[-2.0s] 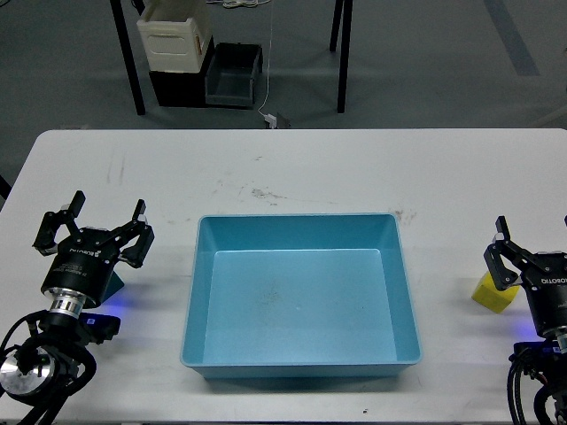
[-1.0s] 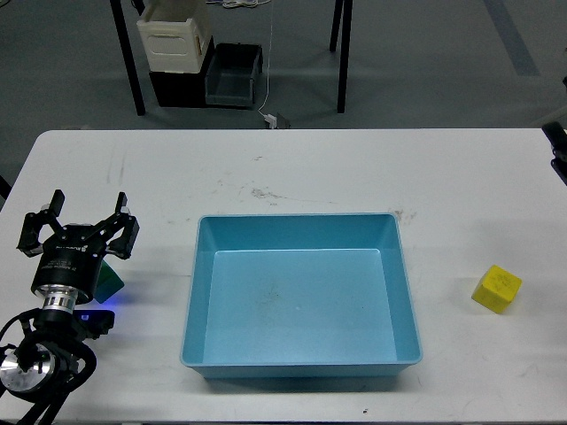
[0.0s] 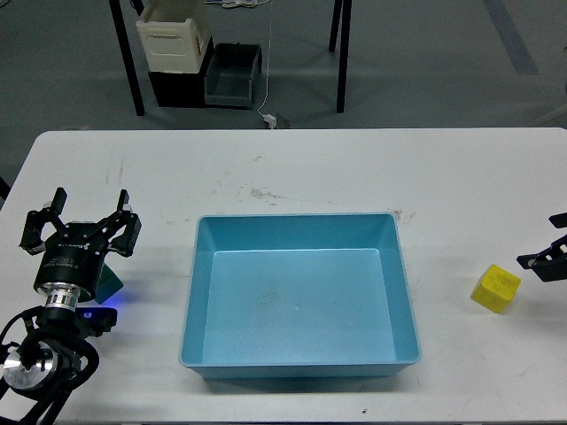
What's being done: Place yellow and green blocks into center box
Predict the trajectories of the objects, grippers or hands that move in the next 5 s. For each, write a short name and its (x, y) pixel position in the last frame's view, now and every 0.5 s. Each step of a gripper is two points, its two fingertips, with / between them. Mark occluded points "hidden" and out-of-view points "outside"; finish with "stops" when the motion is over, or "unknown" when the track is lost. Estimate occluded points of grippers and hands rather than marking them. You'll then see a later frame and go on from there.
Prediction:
yellow block: (496, 289) (496, 289) (496, 289) (494, 290) (445, 183) (370, 232) (335, 276) (327, 295) stops
robot's left gripper: (70, 189)/(128, 192) (70, 190)/(128, 193) (70, 191)/(127, 194) (69, 191)/(126, 194) (69, 191)/(127, 193) (62, 191)/(120, 192) (52, 187)/(111, 187) (48, 181)/(108, 183) outside/(40, 109) outside outside
robot's right gripper: (522, 264)/(551, 227) (501, 298)/(525, 259) (486, 303)/(504, 271) (494, 301)/(498, 292) (443, 195)/(446, 186) (345, 248)/(346, 237) (338, 314)/(344, 268) (312, 288)/(327, 245) (227, 183)/(256, 160) (300, 46)/(299, 82) (524, 96)/(470, 134)

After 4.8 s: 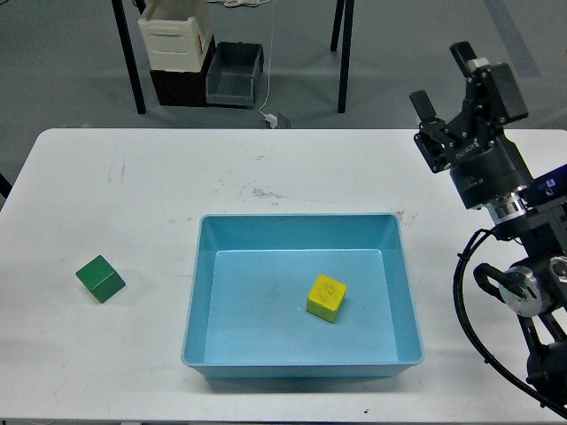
green block: (99, 279) (99, 279) (99, 279) (99, 279) (99, 279) (99, 272) (124, 233) (198, 223) (249, 262) (257, 284) (260, 293)
robot's left gripper: outside (101, 70)/(74, 79) (136, 232)/(105, 202) (99, 280)/(71, 244) (109, 284)/(89, 259) (111, 271)/(103, 260) (126, 188)/(116, 180) (230, 189)/(224, 174) (264, 267)/(260, 243) (269, 299)/(259, 250) (327, 198)/(303, 194)
robot's right gripper: (461, 49)/(419, 92) outside/(519, 184) outside/(540, 201) outside/(541, 206) outside/(541, 207) outside/(541, 207) outside/(541, 207) outside/(538, 210) outside/(537, 211) outside/(533, 210) outside/(512, 189)

